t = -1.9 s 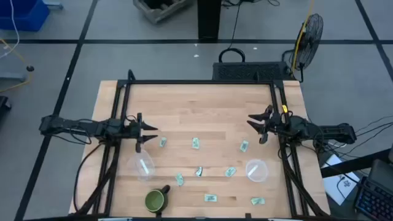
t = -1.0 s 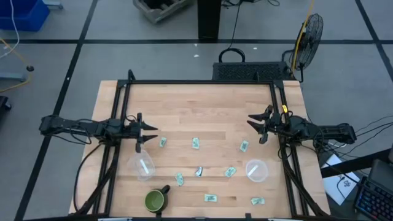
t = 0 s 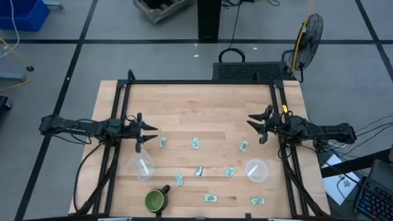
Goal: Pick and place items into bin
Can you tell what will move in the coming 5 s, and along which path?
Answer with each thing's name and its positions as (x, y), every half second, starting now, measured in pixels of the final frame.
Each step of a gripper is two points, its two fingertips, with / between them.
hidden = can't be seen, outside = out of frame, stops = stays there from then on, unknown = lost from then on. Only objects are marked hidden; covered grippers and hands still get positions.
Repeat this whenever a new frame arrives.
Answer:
robot's left gripper: (158, 130)/(158, 136) (158, 130)/(158, 136) (158, 130)/(158, 136) (158, 130)/(158, 136) (157, 123)/(158, 129) (156, 120)/(157, 126) (155, 118)/(156, 125) (155, 115)/(156, 121) (169, 103)/(171, 110) stops
robot's right gripper: (247, 122)/(248, 118) (247, 123)/(248, 118) (247, 122)/(248, 118) (247, 122)/(248, 118) (247, 122)/(248, 118) (247, 123)/(248, 118) (247, 122)/(248, 118) (252, 123)/(252, 117) (233, 122)/(234, 117) (228, 137)/(227, 132) (230, 139)/(229, 134)

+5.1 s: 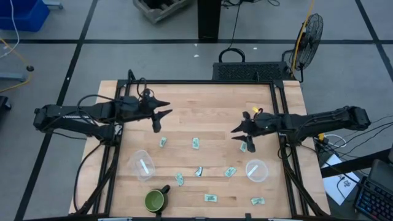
mint green wrapped candy: (244, 146) (244, 146) (244, 146) (242, 146) (240, 147) (241, 153) (251, 163) (257, 170) hidden hidden (257, 173)
robot's left gripper: (170, 104)/(173, 110) (171, 105)/(173, 111) (171, 105)/(173, 111) (171, 105)/(173, 111) (171, 105)/(173, 112) (171, 106)/(173, 112) (171, 106)/(173, 112) (171, 106)/(173, 112) (171, 106)/(173, 112) (171, 107)/(173, 113) (169, 125)/(171, 130)
robot's right gripper: (233, 137)/(232, 132) (245, 142)/(246, 138) (245, 143)/(245, 139) (246, 145)/(246, 142) (241, 143)/(241, 143) (241, 155)/(241, 155) (251, 161)/(251, 161) (258, 169)/(258, 169) (259, 171)/(259, 170) (257, 172)/(258, 169) (248, 168)/(246, 164)

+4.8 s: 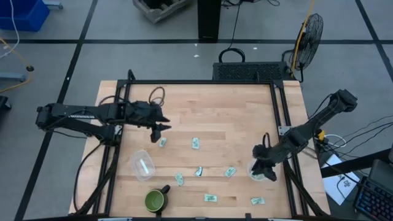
robot's left gripper: (170, 122)/(171, 127) (166, 127)/(169, 131) (165, 137)/(169, 141) (164, 139)/(167, 144) (163, 138)/(166, 140) (165, 142)/(165, 142) (155, 164)/(155, 164) (143, 161)/(144, 162) (144, 163)/(145, 164) stops
robot's right gripper: (253, 174)/(252, 171) (241, 147)/(241, 142) (239, 142)/(239, 138) (237, 134)/(237, 130) (237, 127)/(238, 123) (237, 122)/(238, 117) (236, 125)/(237, 121) (235, 128)/(236, 123) (235, 128)/(236, 123) (236, 127)/(237, 122) (232, 128)/(232, 124)

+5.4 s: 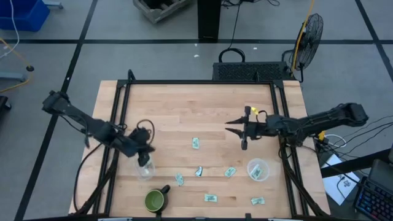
robot's left gripper: (156, 149)/(156, 149) (171, 136)/(171, 138) (190, 135)/(190, 141) (196, 142)/(196, 148) (193, 147)/(192, 153) (193, 140)/(192, 146) (195, 140)/(194, 147) (195, 141)/(193, 148) (195, 141)/(193, 147) (195, 141)/(193, 147) (194, 145)/(194, 146)
robot's right gripper: (225, 128)/(225, 123) (214, 139)/(213, 134) (214, 130)/(214, 126) (215, 110)/(216, 106) stops

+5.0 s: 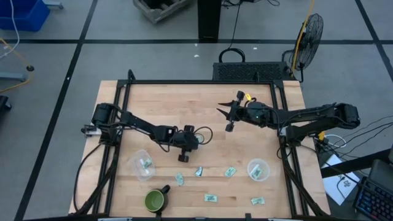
mint green wrapped candy: (199, 139) hidden hidden hidden hidden hidden hidden hidden (141, 163) stops
robot's left gripper: (194, 145)/(194, 146) (190, 141)/(190, 141) (167, 146)/(167, 146) (149, 166)/(149, 167) (142, 163)/(142, 163) (139, 159)/(139, 160) (139, 158)/(142, 162) (145, 163)/(147, 167) (152, 146)/(154, 150) (153, 136)/(155, 141) (153, 136)/(155, 140)
robot's right gripper: (217, 108)/(218, 104) (217, 108)/(218, 104) (217, 109)/(219, 105) (218, 110)/(220, 106) (219, 111)/(220, 108) (219, 111)/(220, 107) (217, 117)/(218, 113) (219, 147)/(218, 143) (231, 165)/(230, 161) stops

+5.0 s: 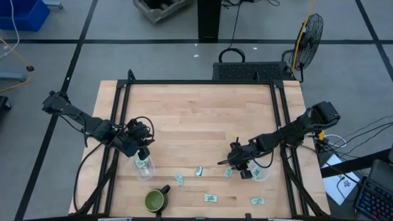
mint green wrapped candy: (228, 171) (228, 170) (228, 168) (226, 169) (224, 169) (231, 169) (243, 168) (253, 168) (256, 170) (254, 170) hidden
robot's right gripper: (232, 167)/(231, 163) (229, 164)/(228, 160) (228, 164)/(227, 161) (228, 168)/(227, 164) (226, 166)/(225, 163) (223, 165)/(223, 165) (236, 161)/(236, 161) (258, 166)/(258, 166) (258, 168)/(258, 168) (255, 171)/(255, 168) (241, 166)/(240, 163)

